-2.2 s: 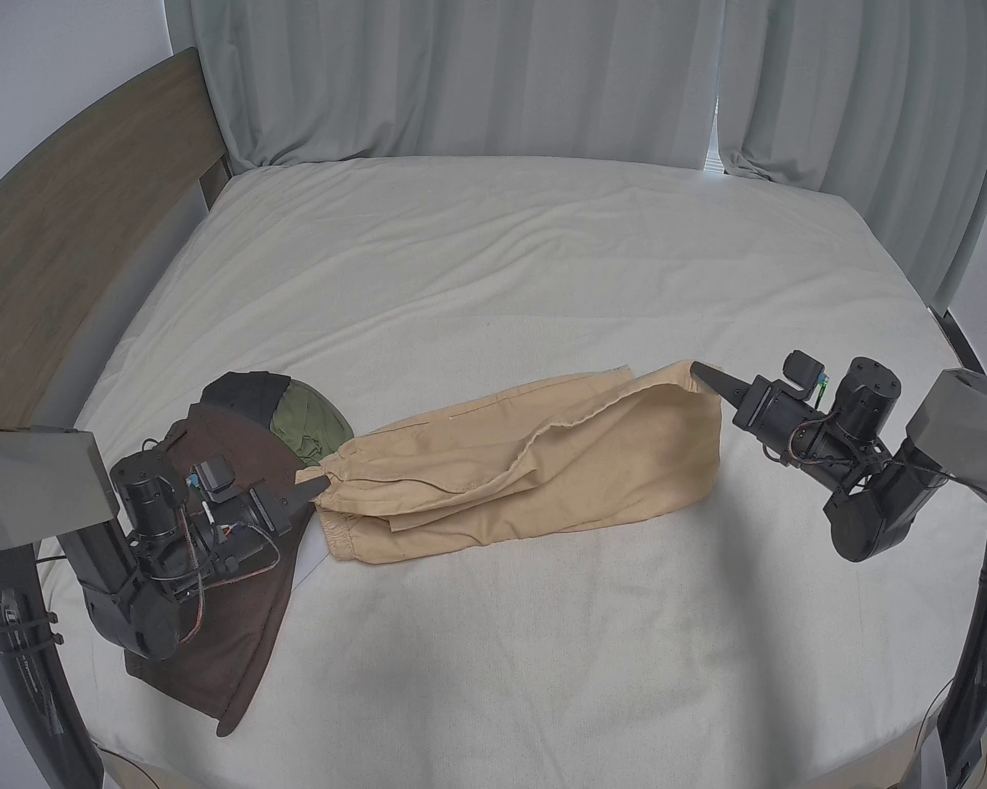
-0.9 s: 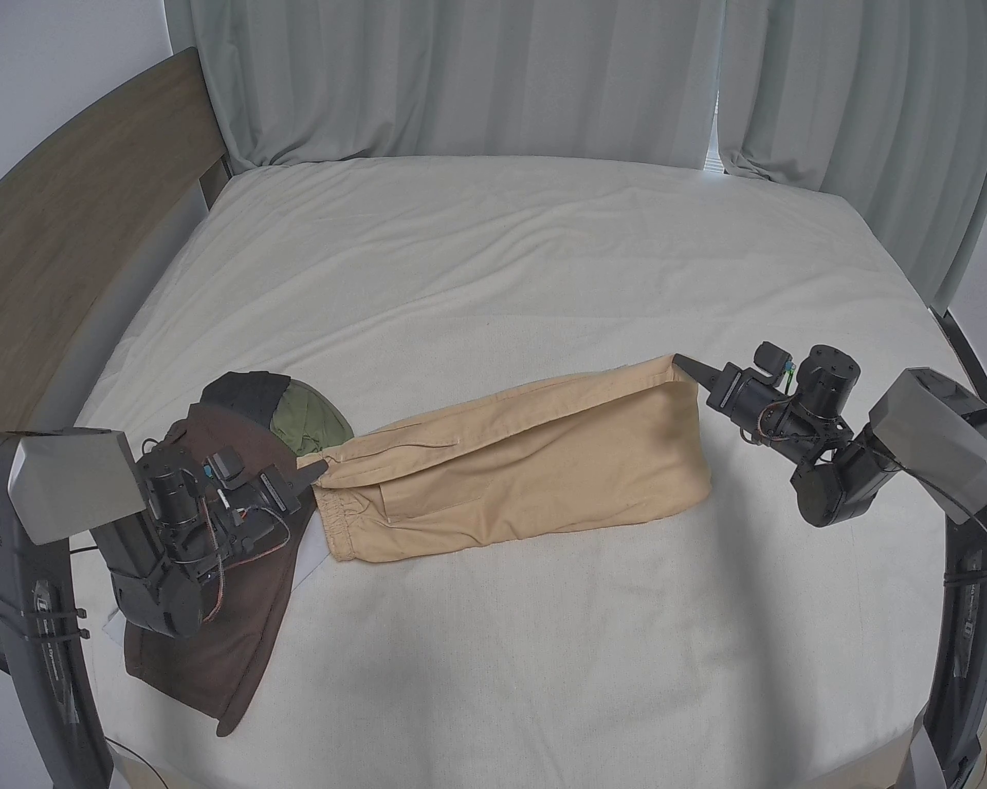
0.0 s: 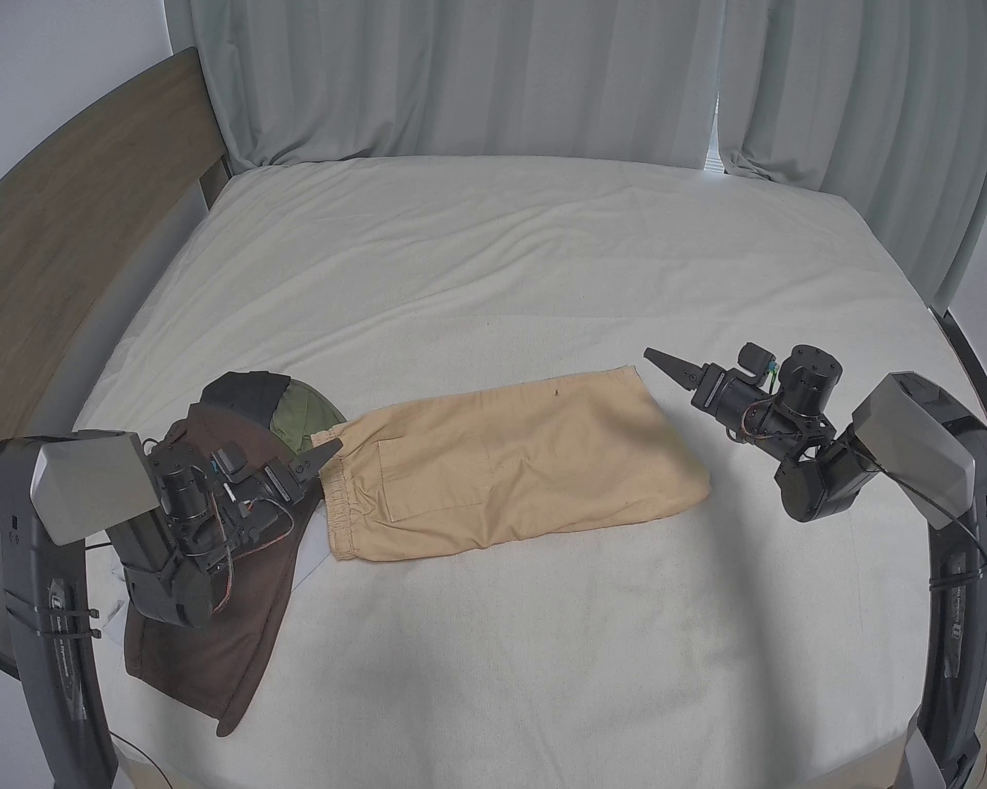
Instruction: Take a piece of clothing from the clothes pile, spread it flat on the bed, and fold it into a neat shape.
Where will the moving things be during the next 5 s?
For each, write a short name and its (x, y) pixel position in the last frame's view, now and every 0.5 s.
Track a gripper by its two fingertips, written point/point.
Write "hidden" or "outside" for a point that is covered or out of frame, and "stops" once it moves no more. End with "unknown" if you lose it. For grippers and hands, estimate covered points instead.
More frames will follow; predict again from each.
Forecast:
tan shorts: (507, 465) (507, 465) (507, 465) (507, 465) (507, 465) (507, 465) (507, 465) (508, 466) (508, 466) (513, 472) (531, 493)
robot's left gripper: (303, 466)/(335, 442) (293, 467)/(322, 444) (283, 459)/(321, 457) (278, 458)/(328, 488) (282, 465)/(331, 496) (284, 470)/(333, 500) (284, 472)/(333, 501) (284, 472)/(333, 501) (285, 473)/(333, 501) stops
robot's right gripper: (650, 351)/(679, 366) (657, 372)/(688, 386) (660, 403)/(693, 415) (644, 428)/(681, 439) (640, 479)/(680, 490) (635, 511)/(674, 522) (620, 502)/(660, 513) (583, 485)/(623, 498) (591, 490)/(619, 499) (609, 508)/(612, 509) (638, 530)/(641, 530)

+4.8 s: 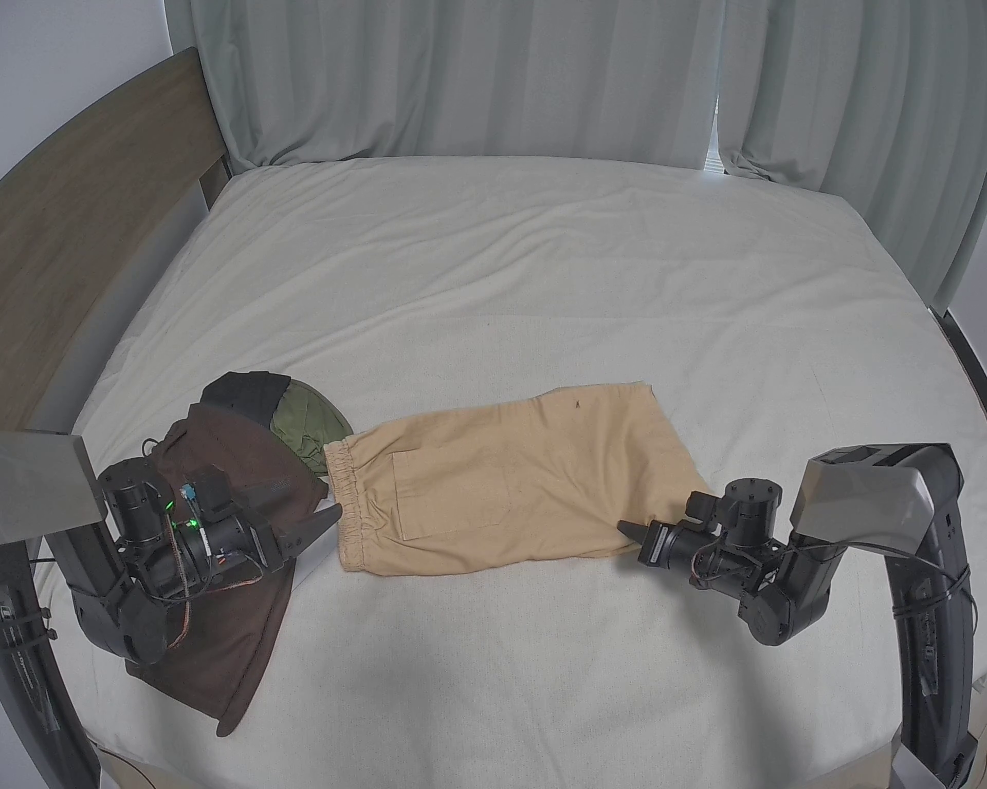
tan shorts: (521, 484) (544, 507) (568, 529) stops
robot's left gripper: (288, 479)/(337, 507) (288, 480)/(337, 508) (294, 487)/(341, 516) (301, 489)/(344, 520) (301, 481)/(344, 511) (304, 485)/(344, 513) (329, 523)/(367, 554) (352, 553)/(391, 575) (363, 562)/(407, 574) (384, 576)/(427, 579) (408, 564)/(447, 553)
robot's right gripper: (624, 523)/(627, 523) (661, 543)/(664, 544) (685, 571)/(688, 571) (662, 595)/(709, 597) (644, 651)/(692, 642) (670, 578)/(698, 574) (709, 526)/(733, 525) (727, 508)/(750, 509) (733, 499)/(755, 500) (726, 504)/(749, 502) (719, 509)/(743, 506)

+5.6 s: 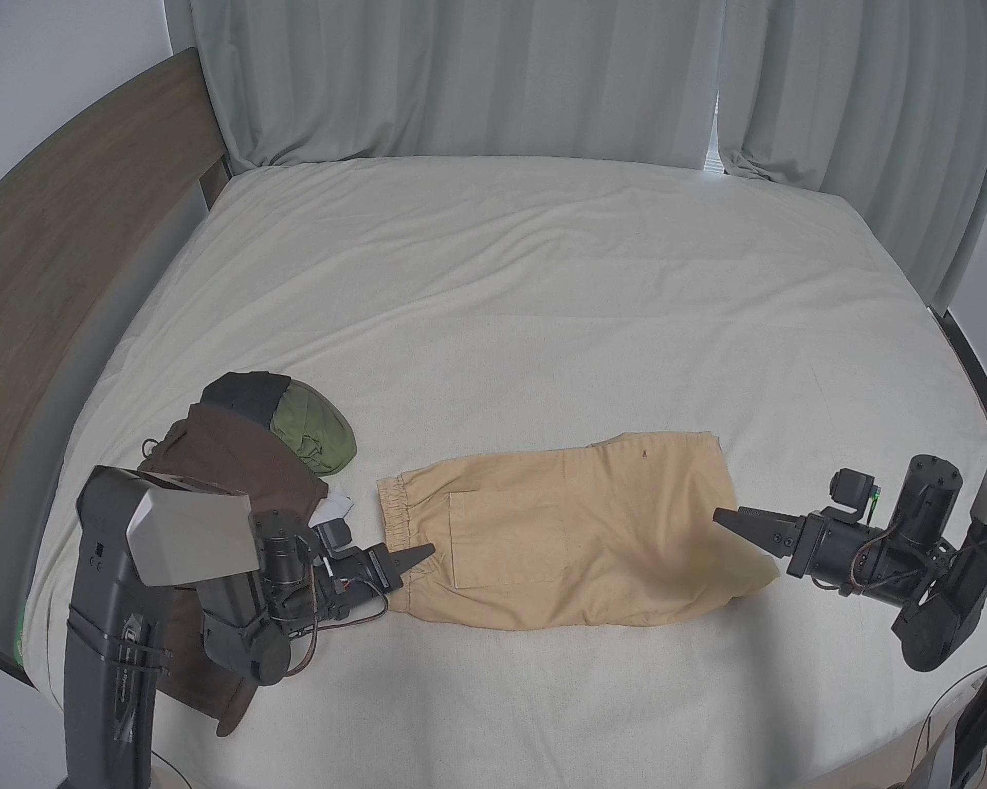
tan shorts: (572, 533) (562, 535) (547, 538) (514, 547) (515, 547) (530, 547) (558, 544) (574, 546) (589, 547) (605, 549) (606, 551)
robot's left gripper: (423, 550)/(430, 547) (415, 560)/(421, 558) (391, 537)/(396, 535) (344, 534)/(348, 533) (354, 529)/(358, 528) (402, 518)/(407, 517) (465, 495)/(471, 495) (513, 490)/(519, 489) (570, 505)/(576, 504) (596, 518)/(602, 517) (610, 527)/(616, 526)
robot's right gripper: (719, 510)/(742, 507) (712, 523)/(738, 518) (703, 541)/(730, 534) (693, 556)/(722, 548) (691, 559)/(720, 551) (691, 559)/(720, 551) (692, 557)/(721, 549) (694, 551)/(722, 544) (710, 526)/(739, 523) (725, 504)/(752, 503) (726, 501)/(753, 501)

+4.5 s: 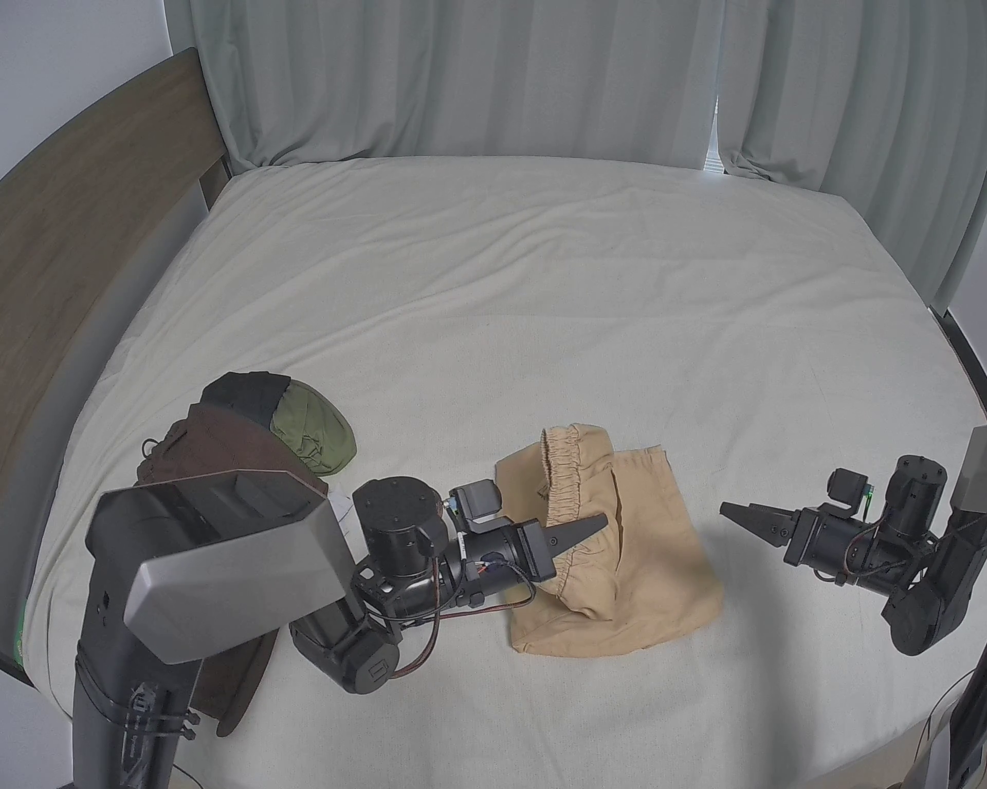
robot's left gripper: (596, 518)/(602, 517) (610, 527)/(616, 526) (591, 527)/(636, 519) (547, 502)/(592, 491) (446, 496)/(491, 496) (350, 479)/(402, 514) (286, 494)/(333, 544) (280, 508)/(326, 561) (286, 513)/(332, 567) (293, 518)/(340, 574) (294, 519)/(340, 575)
robot's right gripper: (725, 504)/(752, 503) (726, 501)/(753, 501) (725, 501)/(752, 501) (720, 509)/(748, 508) (712, 519)/(740, 516) (705, 529)/(733, 524) (703, 536)/(731, 531) (699, 575)/(733, 568) (691, 593)/(728, 590) (677, 602)/(715, 599) (652, 600)/(690, 595)

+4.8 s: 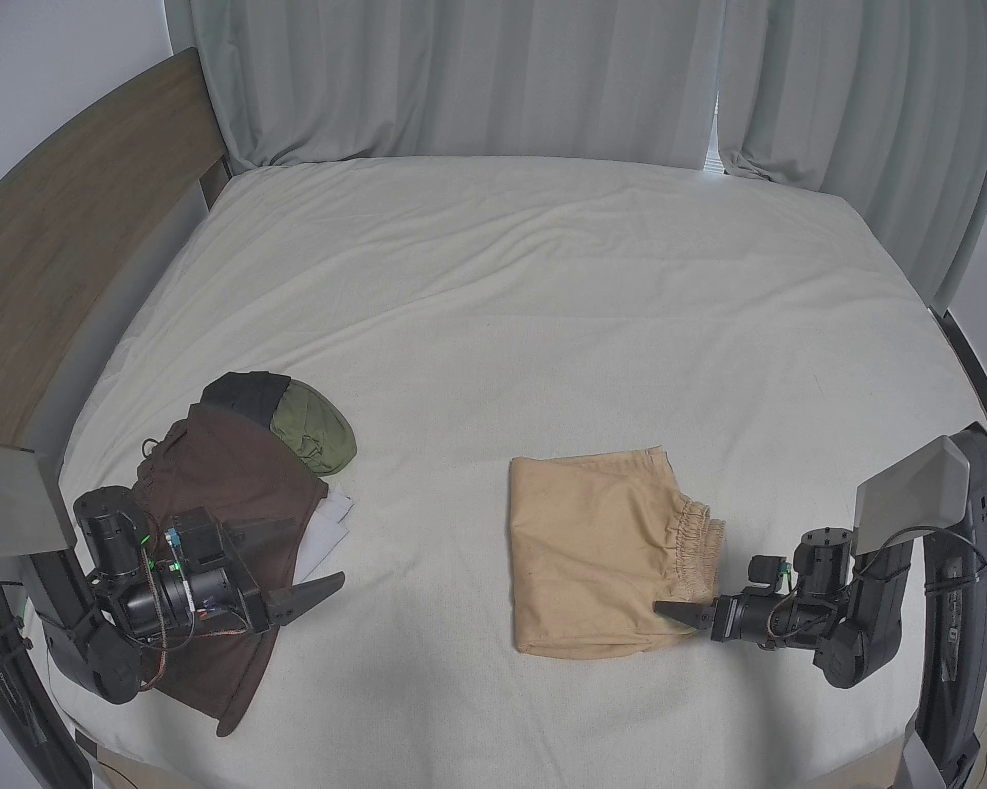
tan shorts: (608, 555) (609, 553) (609, 553) (610, 544) (611, 535) (609, 512) (594, 438) (578, 396) (563, 376) (548, 355) (545, 387)
robot's left gripper: (294, 519)/(340, 575) (295, 519)/(341, 576) (295, 519)/(341, 576) (294, 523)/(340, 580) (305, 533)/(350, 593) (303, 533)/(349, 593) (303, 533)/(349, 593) (304, 538)/(350, 598) (306, 540)/(352, 601) (311, 544)/(356, 606) (315, 542)/(360, 606)
robot's right gripper: (657, 603)/(695, 599) (664, 598)/(678, 596) (664, 600)/(671, 598) (660, 580)/(667, 578) (656, 546)/(663, 544) (659, 486)/(663, 486) (653, 388)/(656, 393) (616, 352)/(620, 357) (589, 342)/(593, 347) (578, 311)/(582, 316) (570, 401)/(575, 405)

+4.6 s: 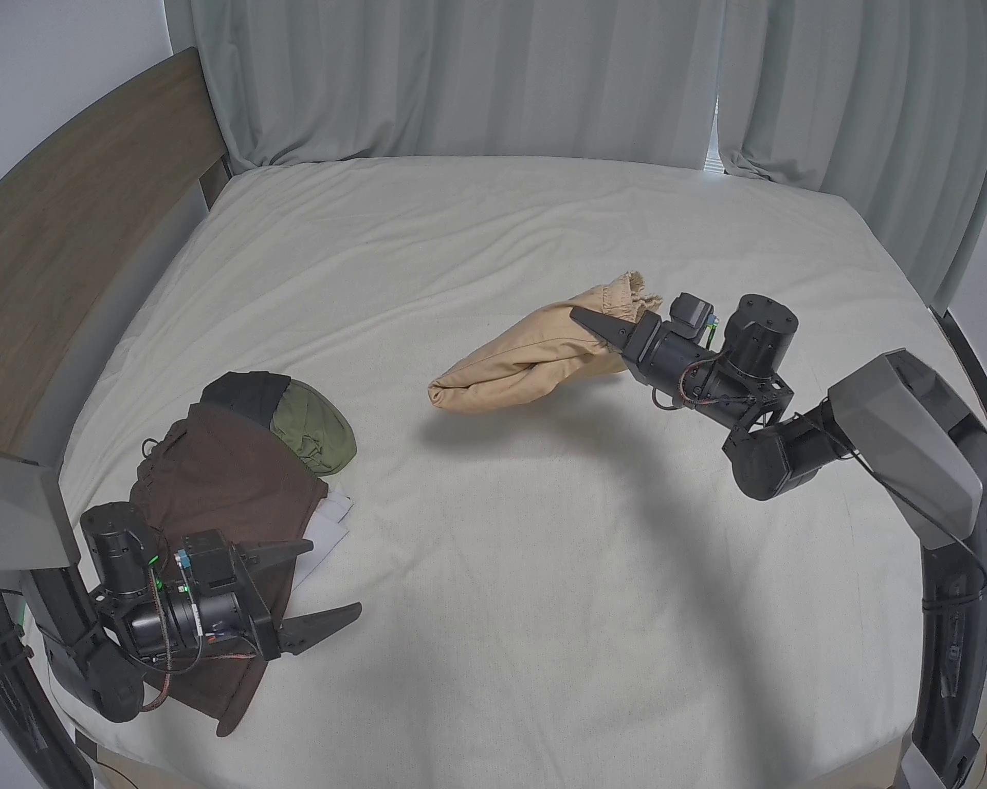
tan shorts: (544, 351) (545, 396) (546, 440) (546, 459) stops
robot's left gripper: (311, 544)/(357, 606) (315, 542)/(360, 605) (316, 541)/(361, 604) (315, 539)/(361, 603) (314, 537)/(359, 601) (314, 537)/(359, 600) (314, 539)/(359, 602) (319, 543)/(362, 609) (324, 528)/(360, 611) (317, 520)/(347, 625) (353, 590)/(367, 735)
robot's right gripper: (576, 311)/(580, 316) (573, 422)/(578, 426) (586, 495)/(591, 498) (577, 510)/(606, 523) (547, 549)/(582, 552) (565, 428)/(592, 443) (577, 459)/(605, 474) (587, 443)/(615, 458) (678, 408)/(704, 412) (770, 529)/(806, 475) (846, 522)/(885, 474)

